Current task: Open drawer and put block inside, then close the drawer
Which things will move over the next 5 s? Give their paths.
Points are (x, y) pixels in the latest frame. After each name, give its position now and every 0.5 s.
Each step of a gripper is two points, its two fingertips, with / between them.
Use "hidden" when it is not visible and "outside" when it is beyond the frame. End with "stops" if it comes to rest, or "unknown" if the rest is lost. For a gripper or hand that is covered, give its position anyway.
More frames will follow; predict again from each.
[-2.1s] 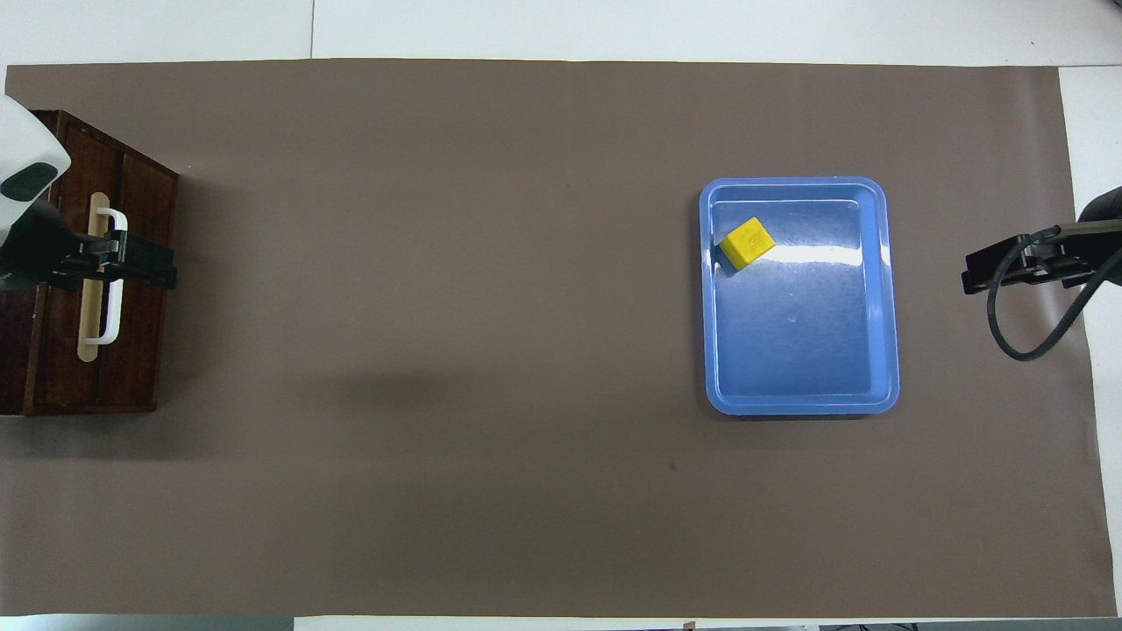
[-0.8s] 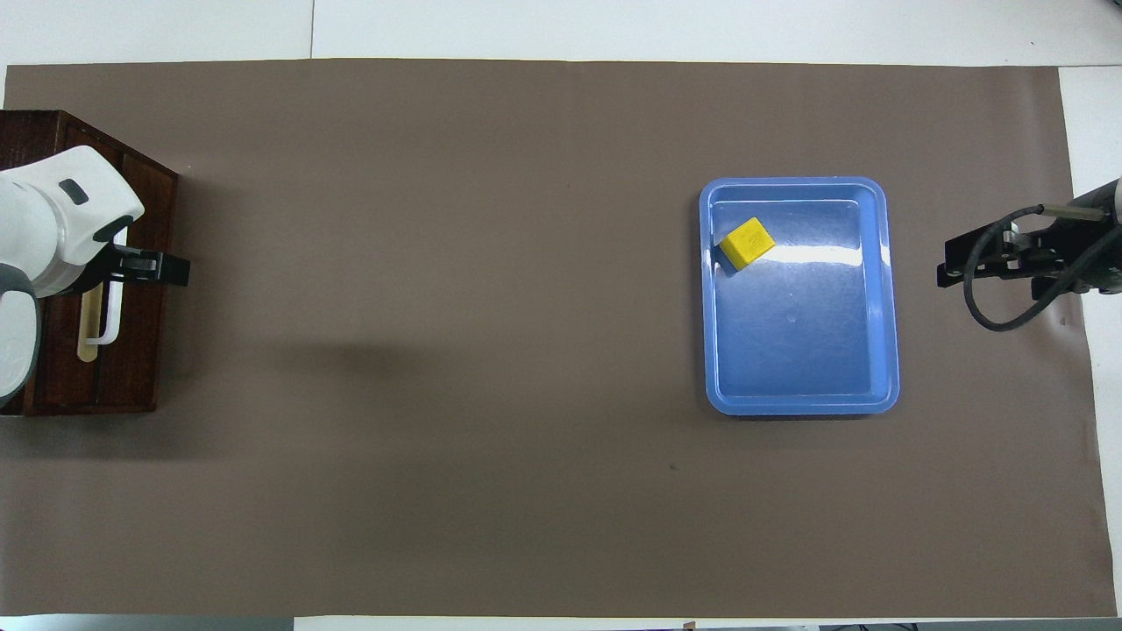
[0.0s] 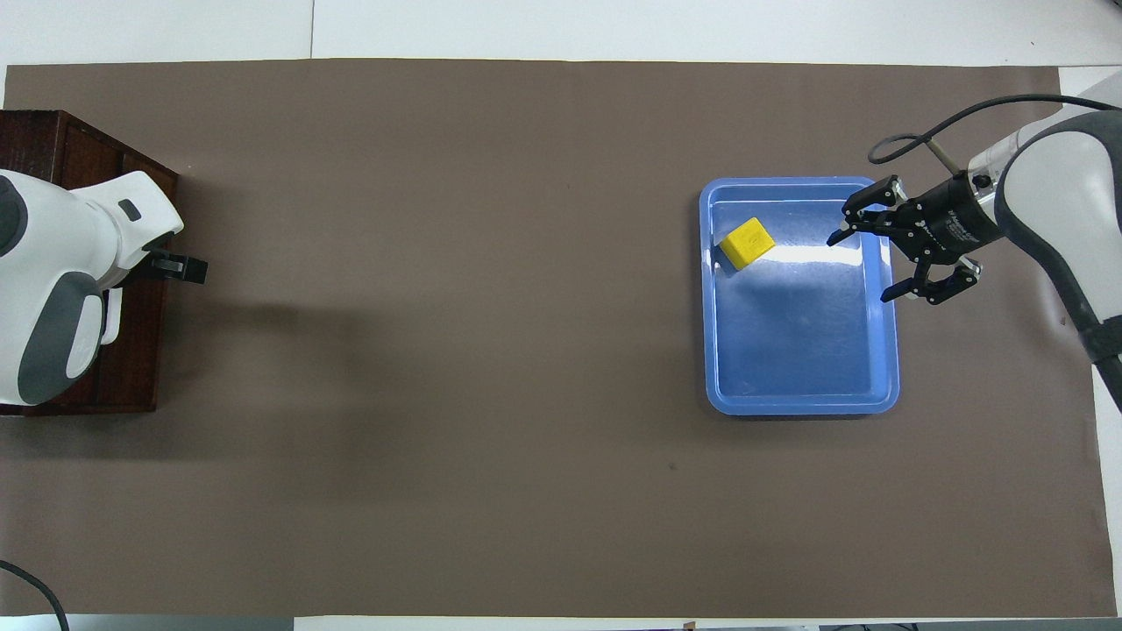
yellow block: (747, 244) (747, 244) (747, 244) (747, 244) (747, 244) (747, 244) (747, 244) (751, 236) (687, 214) (593, 195) (557, 196)
wooden drawer with white handle: (25, 268) (37, 268) (89, 270) (133, 272) stops
robot's left gripper: (187, 268)/(108, 254) (193, 269)/(116, 255) (301, 267)/(229, 257) (301, 260)/(224, 255) (300, 229)/(218, 253) (343, 230)/(286, 291) (378, 237)/(349, 314) (392, 253)/(390, 335) (396, 245)/(406, 323) (449, 213)/(473, 283) (521, 210)/(546, 277)
robot's right gripper: (881, 294)/(831, 243) (831, 274)/(794, 219) (802, 252)/(770, 198) (776, 258)/(744, 206) (777, 260)/(745, 208) (773, 262)/(739, 210) (759, 257)/(740, 227) (763, 250)/(743, 220) (733, 209)/(718, 171) (596, 207)/(587, 166) (560, 217)/(552, 176)

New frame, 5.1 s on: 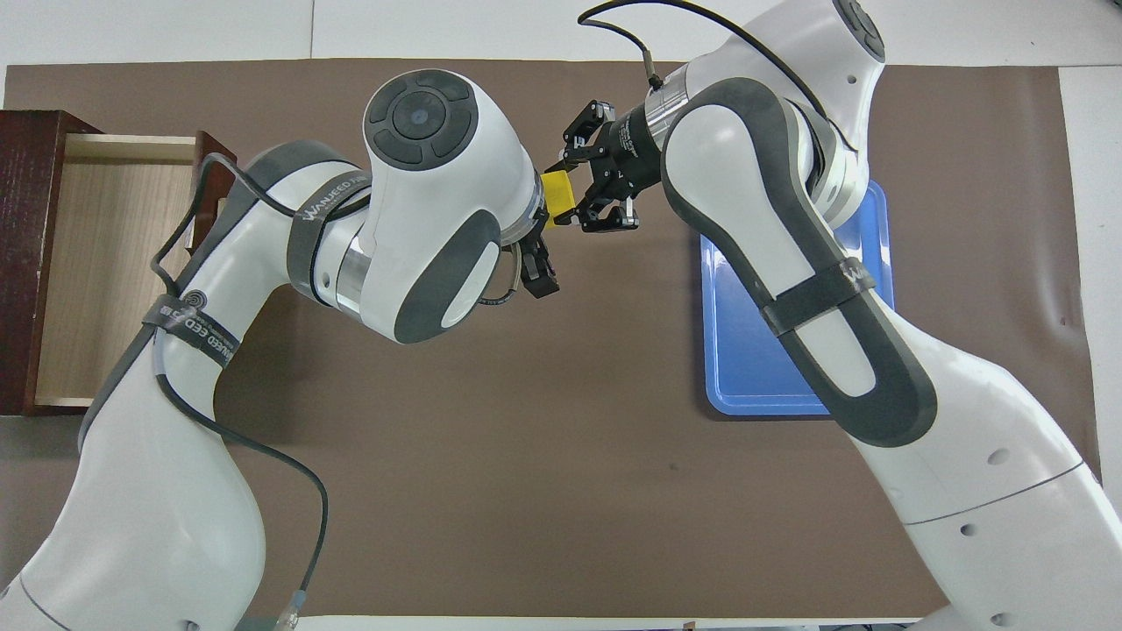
yellow block: (554, 196) (553, 198) (557, 196) (562, 196) (564, 198) (558, 201) (507, 205) (277, 203) (117, 242) (131, 289) (138, 305)
robot's left gripper: (519, 204)/(544, 271) (512, 181)/(539, 247) (526, 181)/(552, 248) (539, 180)/(557, 228) (543, 185)/(556, 229) (545, 186)/(557, 228) (502, 187)/(512, 230) (256, 171)/(254, 221) (105, 212)/(97, 257) (120, 268)/(115, 311) (118, 262)/(114, 323)
robot's right gripper: (560, 217)/(552, 176) (560, 219)/(552, 178) (562, 219)/(554, 178) (564, 219)/(556, 178) (569, 222)/(560, 181) (571, 221)/(561, 175) (579, 224)/(567, 150) (599, 210)/(589, 136) (722, 200)/(696, 124) (877, 223)/(813, 169) (1033, 247)/(936, 236)

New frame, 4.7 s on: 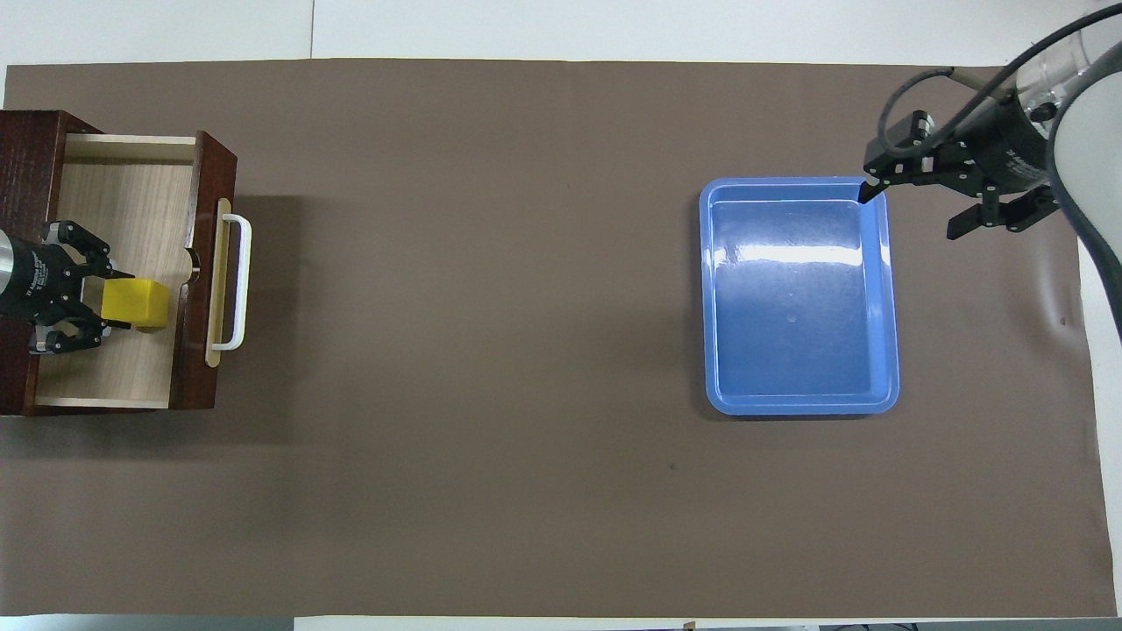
yellow block: (135, 303) (140, 307) (140, 307) (105, 305) hidden hidden hidden hidden hidden hidden hidden
wooden drawer with white handle: (133, 272) (133, 272) (133, 272) (102, 270) (60, 269) (25, 268) stops
robot's left gripper: (125, 278)/(121, 320) (100, 229)/(92, 307) (224, 234)/(210, 308) (190, 234)/(180, 305) (106, 234)/(101, 306) (71, 235)/(65, 308) (112, 227)/(100, 300) (162, 247)/(103, 317) (175, 292)/(82, 313) (187, 295)/(95, 309) (187, 297)/(95, 308)
robot's right gripper: (949, 228)/(867, 196) (1082, 288)/(976, 287) (1047, 283)/(951, 284) (1066, 274)/(968, 274) stops

